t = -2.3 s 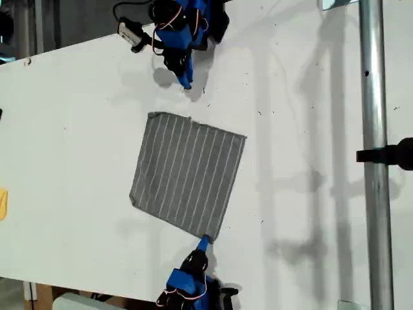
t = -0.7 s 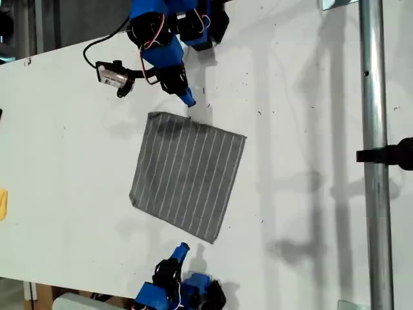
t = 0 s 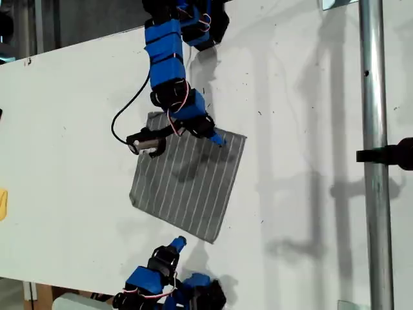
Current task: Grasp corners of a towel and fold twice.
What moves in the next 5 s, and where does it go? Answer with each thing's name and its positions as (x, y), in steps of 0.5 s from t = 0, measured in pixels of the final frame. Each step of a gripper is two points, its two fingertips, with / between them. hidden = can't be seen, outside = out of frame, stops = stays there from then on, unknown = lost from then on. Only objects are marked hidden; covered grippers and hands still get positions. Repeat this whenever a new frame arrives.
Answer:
gray striped towel: (188, 174) (188, 174) (186, 173) (186, 172) (186, 171) (187, 171) (187, 171) (185, 170) (188, 168) (173, 165) (166, 161)
robot's left gripper: (182, 238)/(182, 238) (183, 238)/(183, 238) (185, 238)/(185, 238) (189, 234)/(189, 233) (191, 231)/(200, 217) (203, 231)/(208, 217) (215, 233)/(219, 222) (212, 229)/(212, 229) (202, 224)/(203, 223) (159, 208)/(159, 208) (129, 202)/(129, 201)
robot's right gripper: (212, 135)/(205, 125) (224, 134)/(212, 120) (228, 137)/(222, 131) (227, 137)/(227, 137) (229, 136)/(229, 136) (229, 136)/(229, 136) (228, 136)/(228, 136) (227, 137)/(227, 137) (227, 138)/(227, 138) (177, 118)/(177, 118) (148, 112)/(148, 112)

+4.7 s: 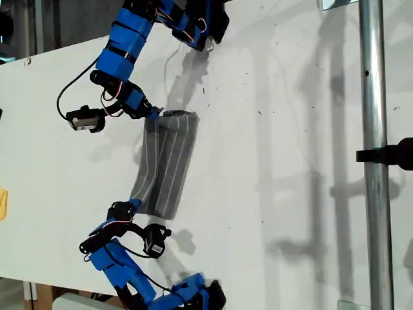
gray striped towel: (165, 163) (168, 160) (160, 155) (160, 156) (161, 159) (162, 157) stops
robot's left gripper: (137, 201)/(138, 200) (140, 202)/(140, 202) (144, 205)/(144, 205) (139, 207)/(139, 207) (146, 210)/(146, 210) (154, 217)/(156, 206) (145, 230)/(144, 214) (185, 235)/(185, 235) (215, 234)/(215, 234) (217, 239)/(217, 239) (218, 241)/(218, 241)
robot's right gripper: (154, 115)/(154, 114) (168, 109)/(168, 109) (153, 100)/(153, 100) (154, 103)/(154, 103) (181, 112)/(181, 112) (181, 107)/(180, 105) (171, 99)/(168, 84) (185, 75)/(192, 56) (190, 70)/(199, 44) (178, 91)/(186, 66) (167, 107)/(168, 101)

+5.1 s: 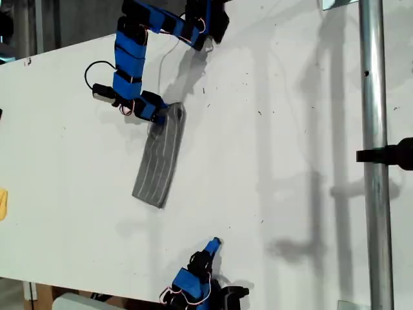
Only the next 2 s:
gray striped towel: (159, 155) (165, 130) (173, 111) (170, 123) (170, 123)
robot's right gripper: (166, 108)/(166, 106) (165, 88)/(165, 87) (154, 89)/(154, 88) (146, 127)/(151, 111) (135, 88)/(139, 80)

